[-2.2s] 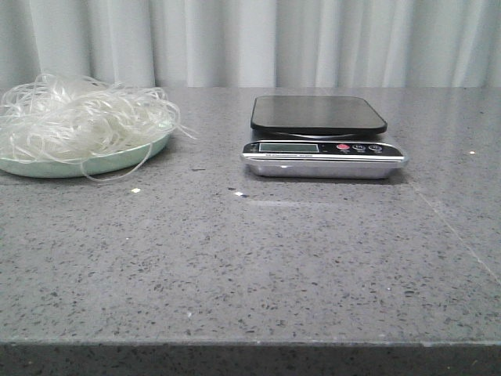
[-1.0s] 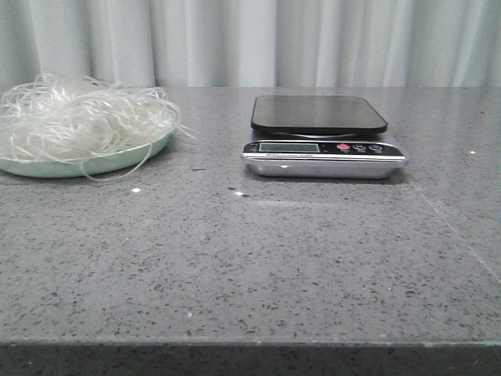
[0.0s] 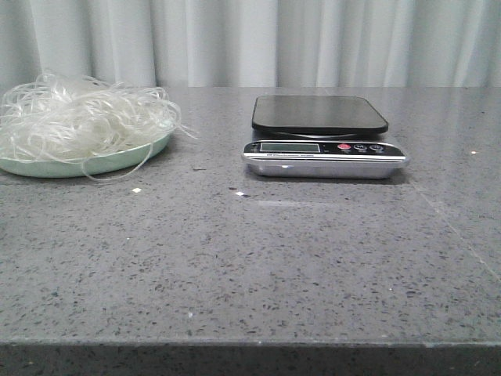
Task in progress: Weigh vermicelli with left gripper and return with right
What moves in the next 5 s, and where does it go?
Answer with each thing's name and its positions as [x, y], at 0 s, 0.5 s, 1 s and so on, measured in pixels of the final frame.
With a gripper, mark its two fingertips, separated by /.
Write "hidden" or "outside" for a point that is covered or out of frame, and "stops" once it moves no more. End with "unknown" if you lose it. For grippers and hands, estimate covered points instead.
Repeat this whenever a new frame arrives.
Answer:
white vermicelli bundle: [83, 121] [83, 121] [83, 121] [82, 122] [109, 99] [231, 17] [296, 66] [329, 90] stops
left gripper: outside outside outside [53, 87]/[109, 92] [59, 103]/[81, 106] outside outside [308, 68]/[332, 68] outside outside outside

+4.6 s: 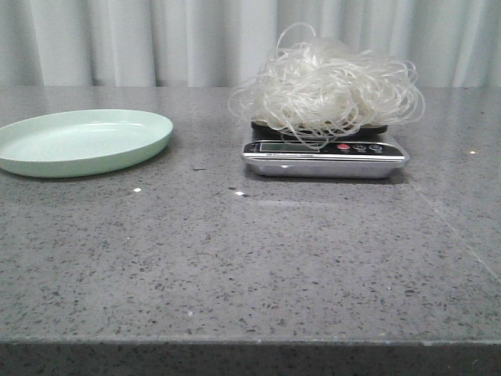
white vermicelli bundle: [329, 88] [329, 88] [329, 88] [329, 88] [329, 88] [329, 88] [329, 88] [329, 88] [328, 89] [325, 88] [240, 39]
right gripper: outside outside outside outside outside outside outside outside [301, 60]/[355, 52] [301, 66]/[337, 61] outside

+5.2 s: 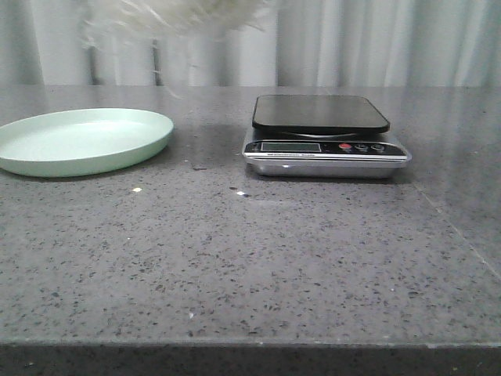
white vermicelli bundle: [179, 2] [88, 105] [85, 118] stops
right gripper: outside [68, 63]/[92, 58] [39, 85]/[102, 77] outside outside outside outside outside outside outside outside

